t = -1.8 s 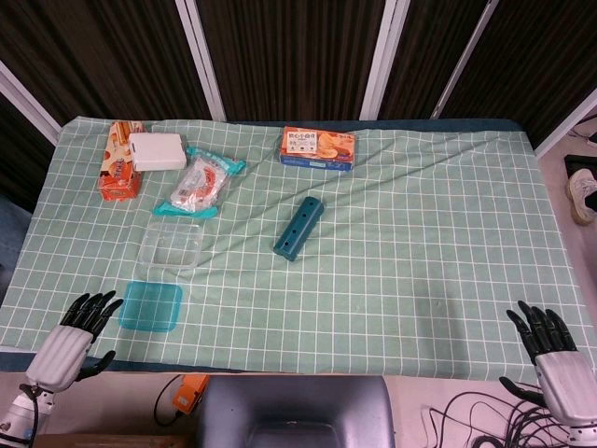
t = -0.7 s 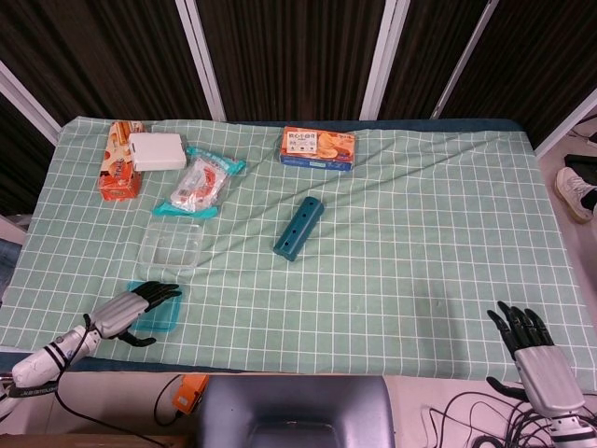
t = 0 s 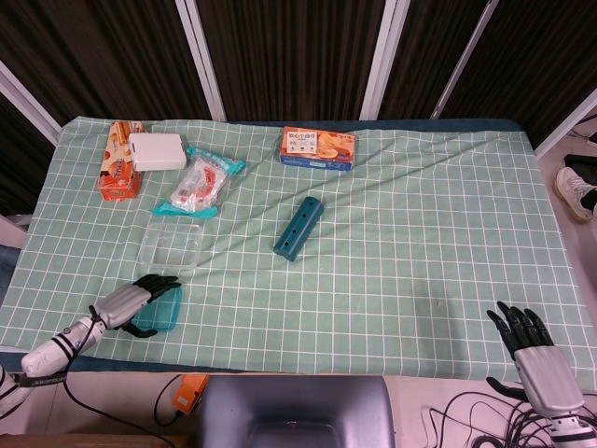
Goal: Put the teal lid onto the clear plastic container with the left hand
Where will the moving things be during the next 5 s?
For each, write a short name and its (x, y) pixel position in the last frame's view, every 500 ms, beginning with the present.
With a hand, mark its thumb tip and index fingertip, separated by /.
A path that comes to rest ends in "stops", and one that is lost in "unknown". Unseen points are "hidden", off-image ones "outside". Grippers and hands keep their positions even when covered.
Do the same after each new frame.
teal plastic lid: (150, 306) (149, 305) (148, 305) (145, 303) (161, 279) (177, 252) (178, 239) (172, 244) stops
left robot hand: (157, 331)/(181, 285) (156, 331)/(178, 283) (155, 330)/(176, 281) (152, 329)/(173, 278) (167, 306)/(188, 253) (183, 278)/(203, 227) (186, 263)/(203, 213) (180, 267)/(199, 217) (177, 269)/(196, 220) (179, 270)/(198, 222) (181, 270)/(201, 222)
right robot hand: (487, 378)/(488, 311) (487, 378)/(487, 311) (487, 378)/(487, 311) (486, 378)/(486, 312) (486, 376)/(486, 309) (488, 373)/(489, 305) (491, 368)/(493, 300) stops

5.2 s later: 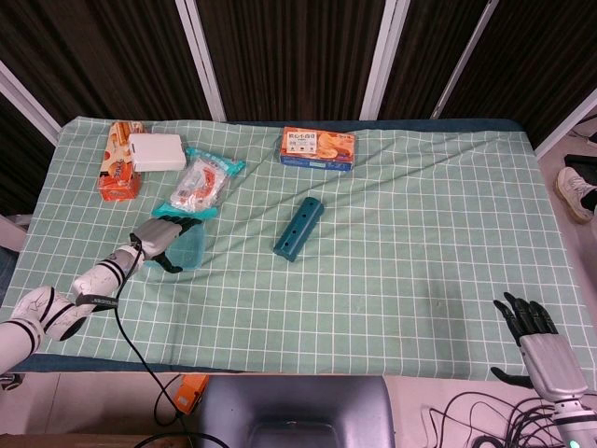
left robot hand: (182, 270)/(201, 222) (183, 271)/(203, 223) (183, 272)/(202, 225) (181, 272)/(200, 225) (179, 270)/(196, 223) (178, 270)/(195, 223) (179, 266)/(196, 218) (180, 271)/(200, 222) (163, 271)/(180, 222) (156, 272)/(172, 224) (158, 272)/(175, 225)

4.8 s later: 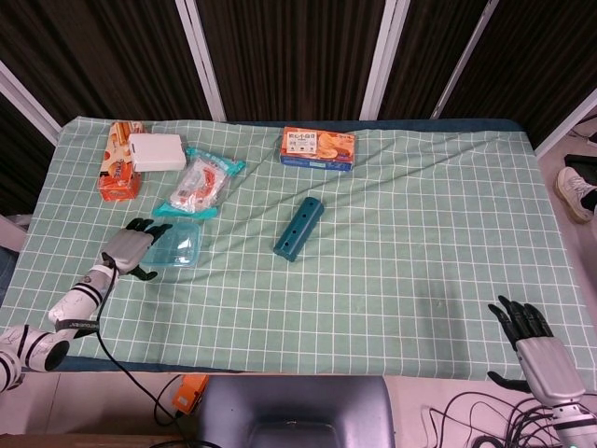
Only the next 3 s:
left robot hand: (157, 273)/(173, 226) (161, 272)/(178, 223) (157, 284)/(176, 235) (149, 294)/(169, 246) (145, 297)/(166, 248) stops

